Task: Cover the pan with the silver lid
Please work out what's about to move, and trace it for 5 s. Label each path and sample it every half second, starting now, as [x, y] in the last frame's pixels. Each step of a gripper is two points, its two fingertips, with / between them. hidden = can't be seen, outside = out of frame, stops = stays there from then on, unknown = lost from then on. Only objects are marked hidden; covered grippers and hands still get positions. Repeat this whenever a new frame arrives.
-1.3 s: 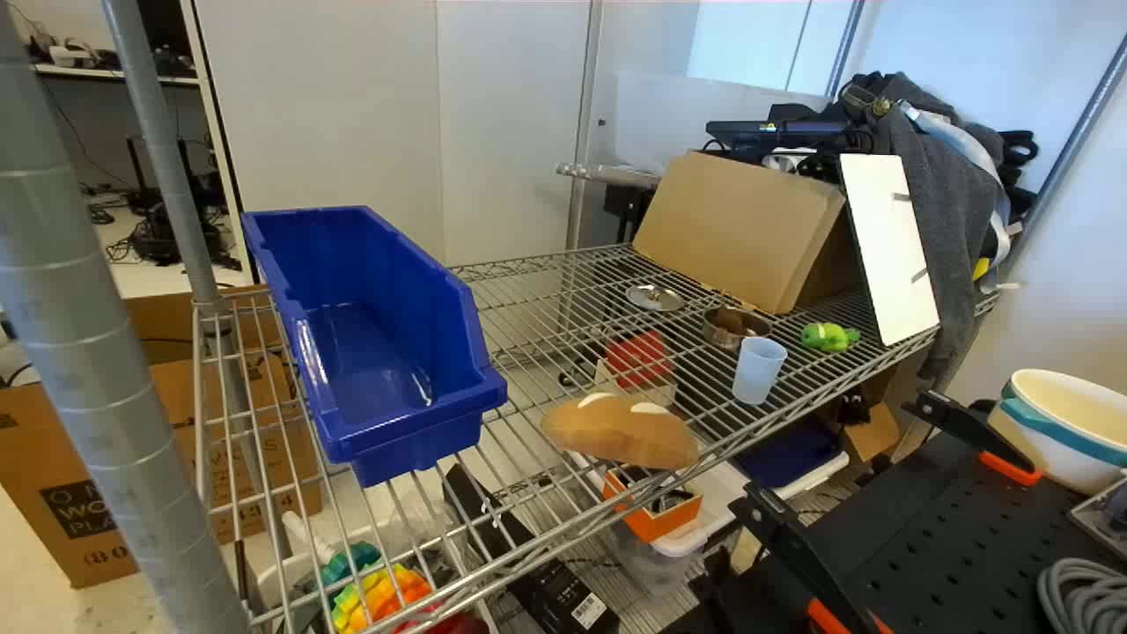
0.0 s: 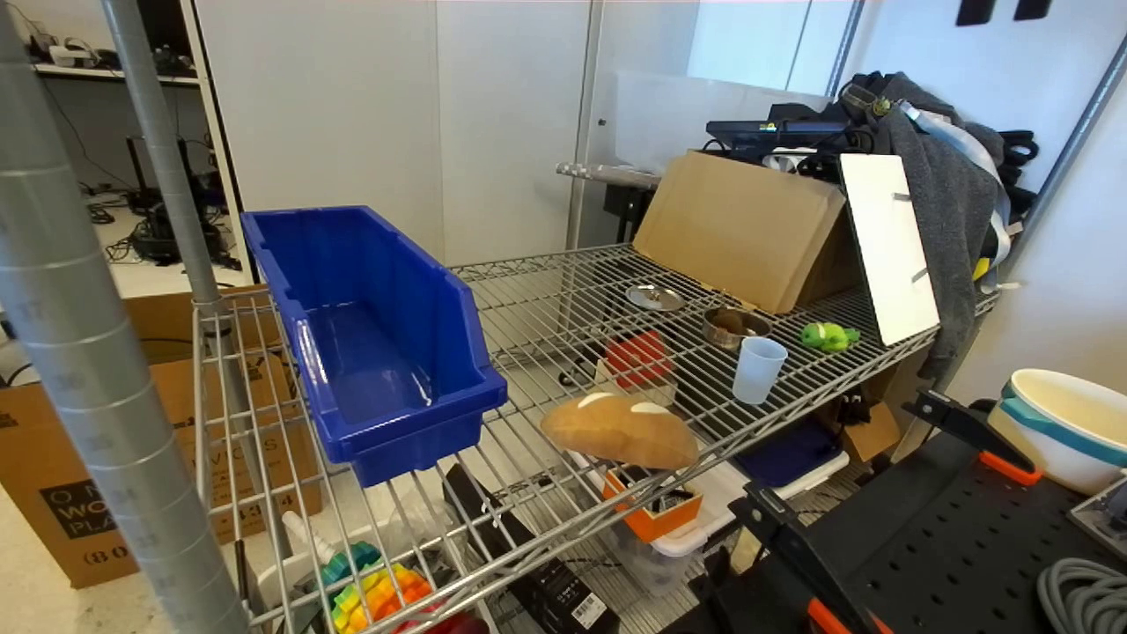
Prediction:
silver lid: [655, 298] [655, 298] [655, 298] [655, 298] [655, 298] [655, 298] [657, 296] [656, 279] [667, 258] [694, 262] [696, 288]
gripper: [1029, 21]/[977, 27] [828, 124]/[775, 124] [739, 202]/[688, 203] [699, 252]/[651, 256] [682, 270]/[635, 273] [680, 287]/[635, 291] [668, 295]/[648, 297] [668, 290]/[657, 291] [673, 246]/[663, 247] [708, 263]/[697, 264] [711, 294]/[700, 296]

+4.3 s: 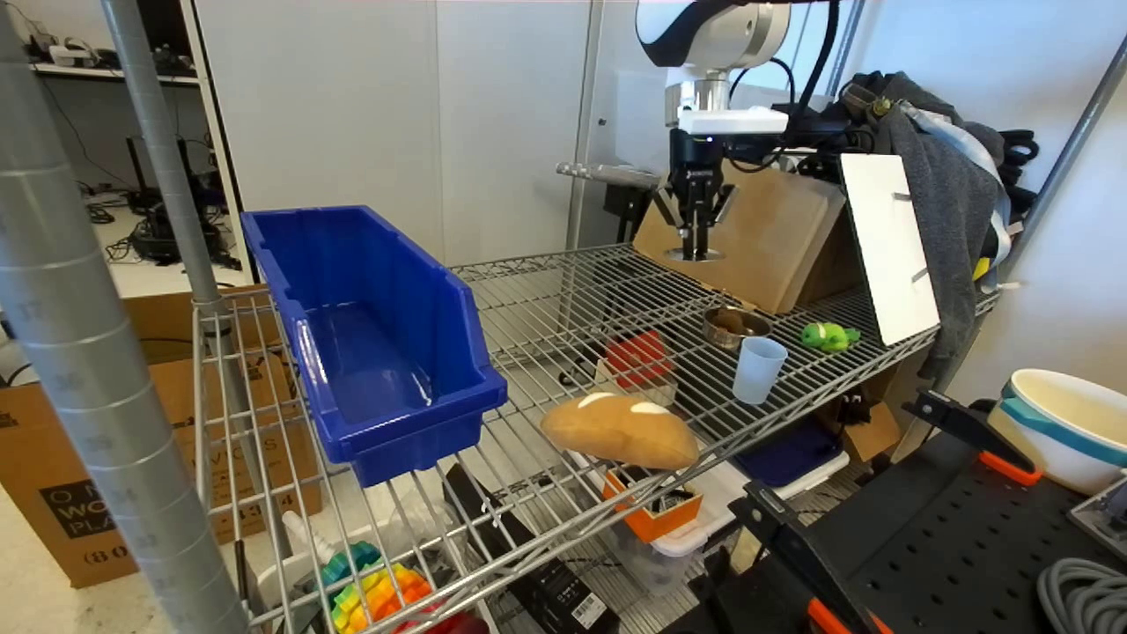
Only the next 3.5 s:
silver lid: [694, 254] [696, 279] [699, 302] [715, 306] [731, 311] [740, 313] [737, 315] [730, 318]
gripper: [701, 253]/[690, 254] [712, 286]/[701, 288] [704, 298]/[694, 299] [721, 287]/[710, 289] [761, 313]/[749, 314] [748, 310]/[737, 311] [746, 311]/[734, 313] [744, 316]/[727, 318]

